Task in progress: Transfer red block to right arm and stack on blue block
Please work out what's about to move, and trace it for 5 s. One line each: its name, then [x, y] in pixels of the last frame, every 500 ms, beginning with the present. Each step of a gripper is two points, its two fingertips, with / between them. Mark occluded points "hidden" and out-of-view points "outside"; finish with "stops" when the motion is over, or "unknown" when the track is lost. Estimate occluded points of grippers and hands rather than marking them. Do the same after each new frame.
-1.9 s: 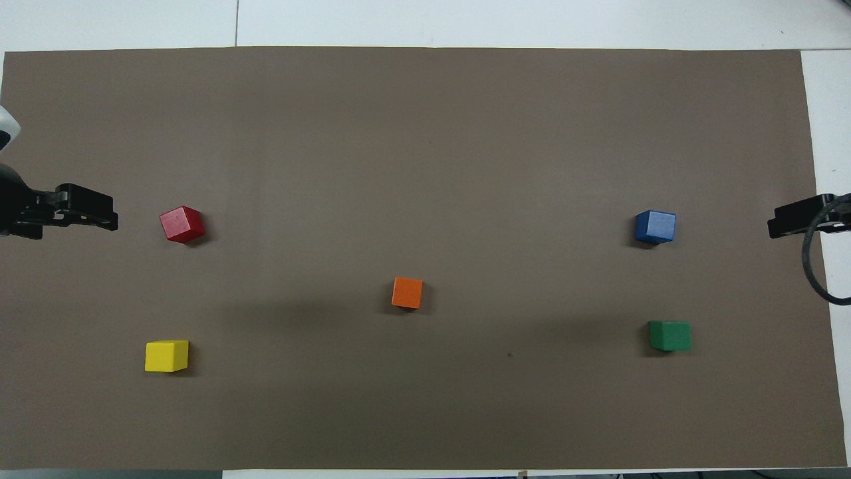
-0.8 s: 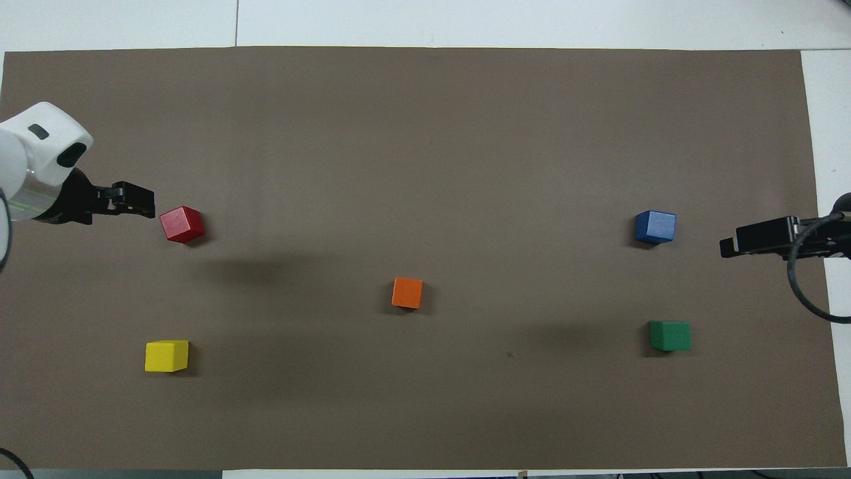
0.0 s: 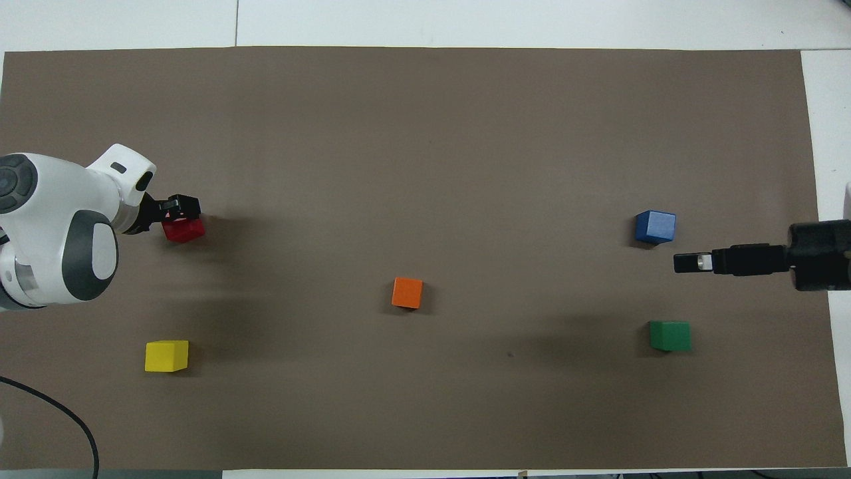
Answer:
red block: [182, 225] [183, 229] [241, 229] [323, 273] [426, 311] [457, 328] [456, 345] [457, 358] [457, 365] [451, 357] [435, 339]
robot's left gripper: [195, 211]/[150, 224] [195, 216]/[170, 228] [249, 208]/[230, 235] [344, 264]/[335, 305] [429, 286]/[433, 327] [451, 310]/[458, 351] [452, 327]/[457, 368] [453, 344]/[457, 385] [453, 346]/[457, 387] [417, 297]/[430, 370] [282, 259]/[291, 344]
robot's right gripper: [667, 265]/[666, 267] [590, 275]/[607, 280] [525, 296]/[557, 298] [500, 318]/[545, 318] [461, 331]/[511, 330] [446, 344]/[501, 340] [427, 355]/[483, 350] [429, 355]/[472, 349] [431, 353]/[464, 348] [426, 345]/[456, 341] [412, 329]/[437, 322]

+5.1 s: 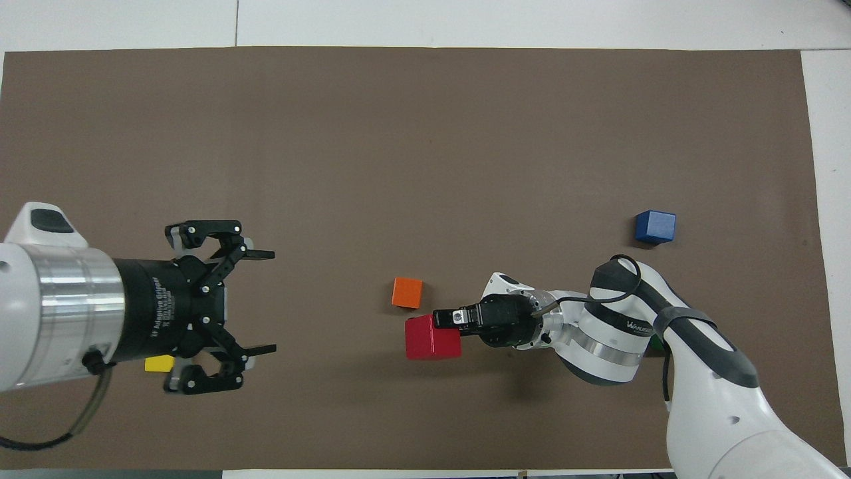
red block: [433, 337] [423, 311] [440, 291] [502, 281] [562, 277] [634, 268] [673, 242] [679, 239] [672, 233] [669, 228] [669, 226]
robot's left gripper: [266, 258]/[271, 343] [127, 233]/[85, 298] [73, 215]/outside [83, 199]/[8, 220] [113, 214]/[37, 229] [98, 220]/[24, 235] [100, 223]/[26, 235] [106, 231]/[33, 242] stops
robot's right gripper: [410, 326]/[434, 319] [399, 290]/[415, 278] [422, 278]/[423, 266] [495, 271]/[483, 262] [564, 268]/[537, 261] [645, 260]/[611, 258] [686, 232]/[652, 230] [697, 229]/[665, 226] [686, 227]/[656, 223] [684, 222]/[655, 218] [684, 221]/[655, 215]

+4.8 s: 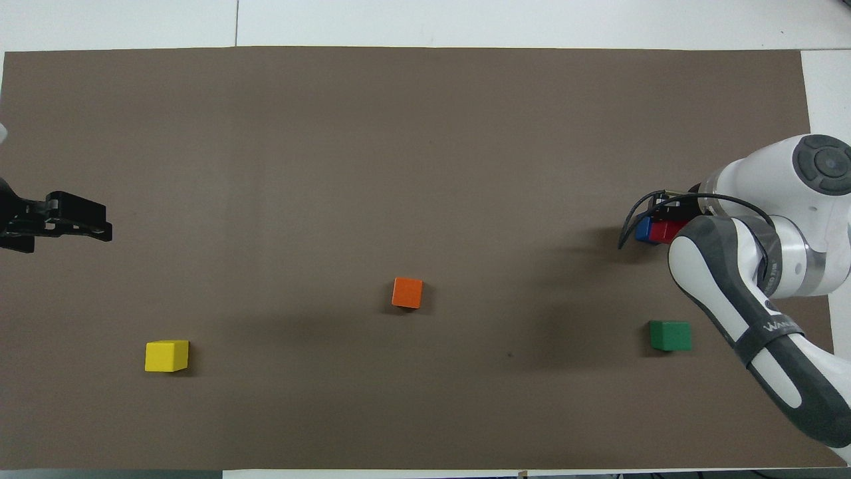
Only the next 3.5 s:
robot's right gripper: [684, 222]/[655, 216] [684, 219]/[655, 214] [688, 218]/[652, 211] [724, 201]/[670, 195] [800, 197]/[730, 197] [828, 239]/[751, 239] [840, 242]/[762, 241] [846, 235]/[768, 233]

